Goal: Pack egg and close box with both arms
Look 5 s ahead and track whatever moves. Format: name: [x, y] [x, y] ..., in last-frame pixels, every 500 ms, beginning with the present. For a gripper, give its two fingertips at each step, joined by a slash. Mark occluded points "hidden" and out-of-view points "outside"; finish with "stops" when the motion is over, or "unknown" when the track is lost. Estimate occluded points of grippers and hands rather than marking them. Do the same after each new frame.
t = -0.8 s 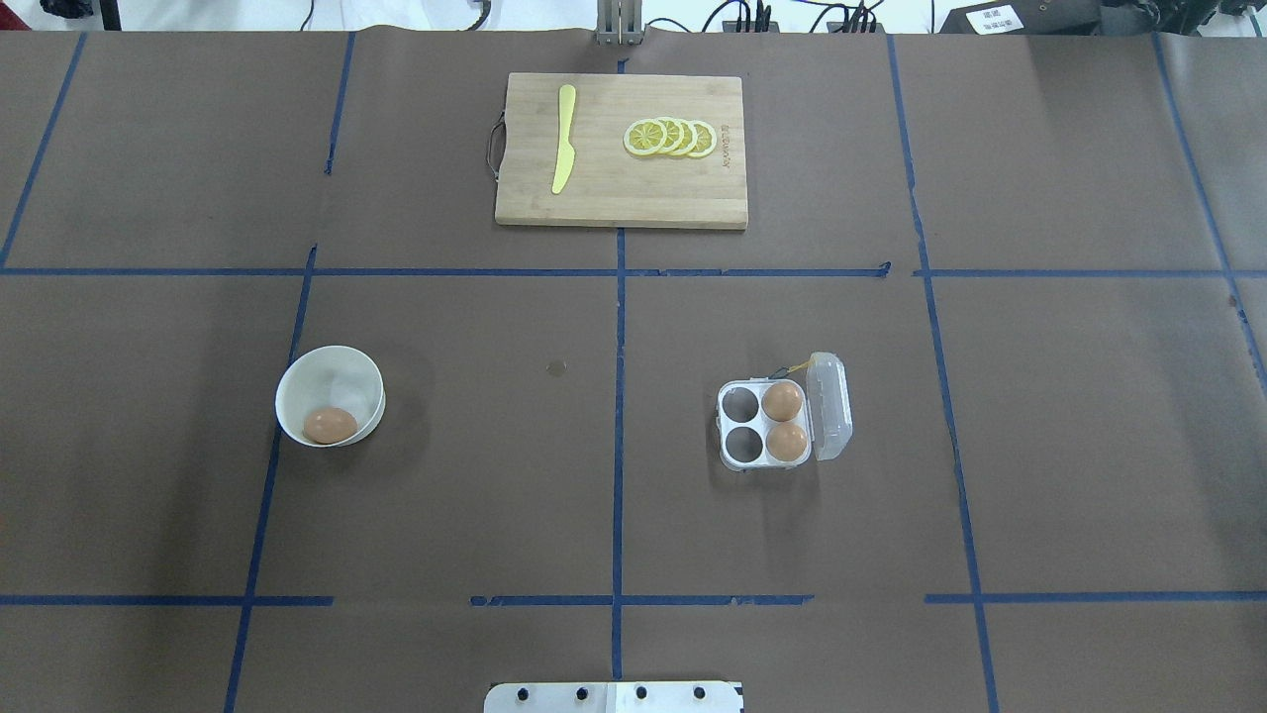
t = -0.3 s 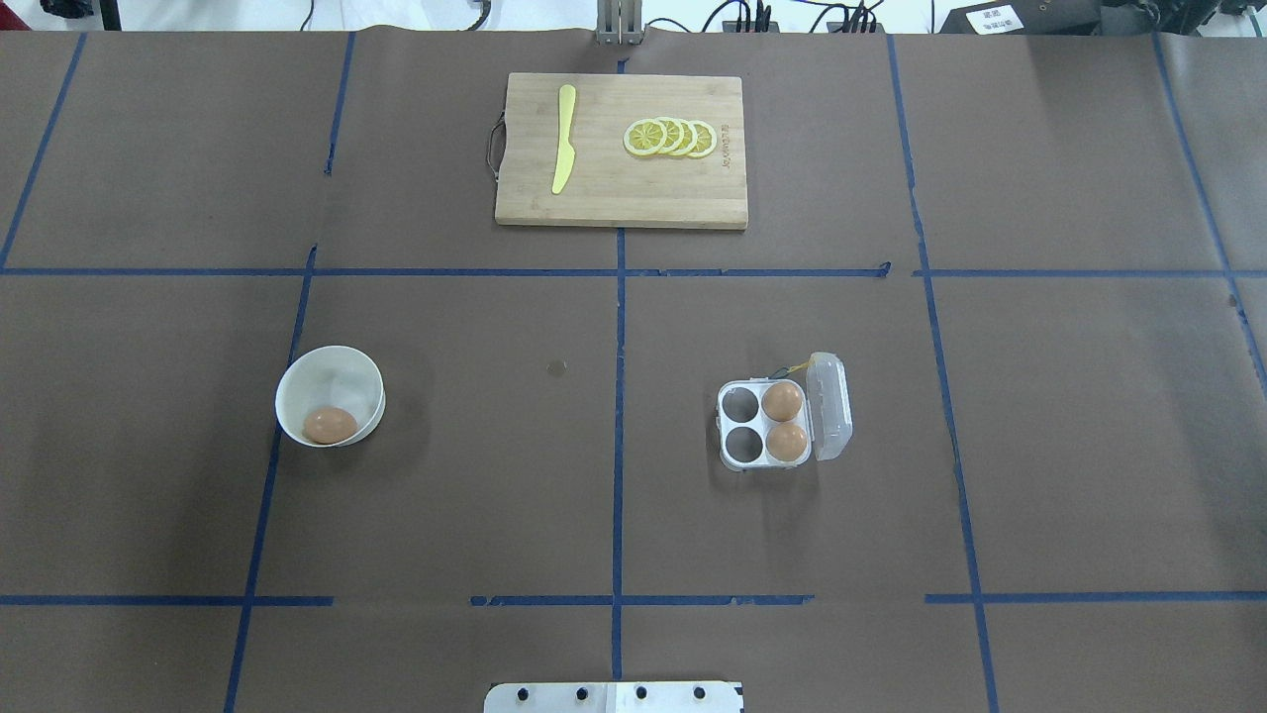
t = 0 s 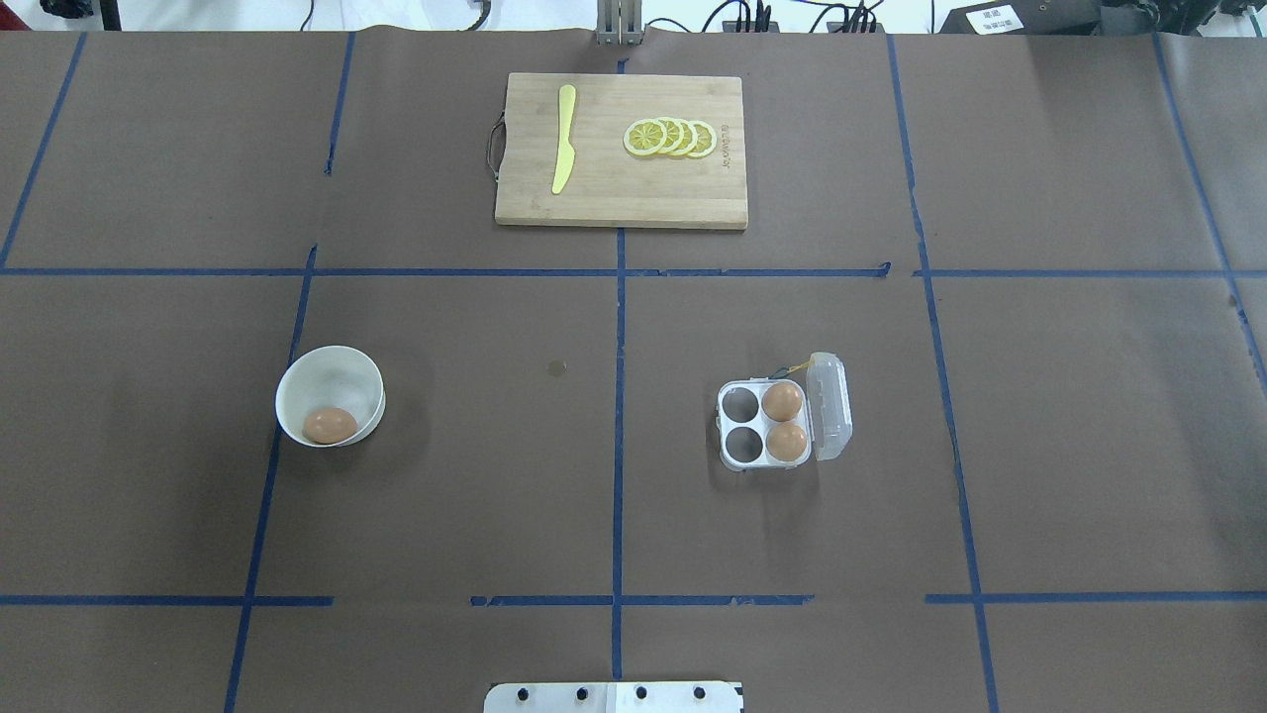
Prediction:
robot's left gripper: outside outside [108, 201]/[175, 216] [247, 334]/[322, 326] [287, 385]/[358, 373] [287, 397]/[360, 386] [299, 405]/[360, 396] [306, 408]/[363, 400] [309, 428]/[367, 425] stops

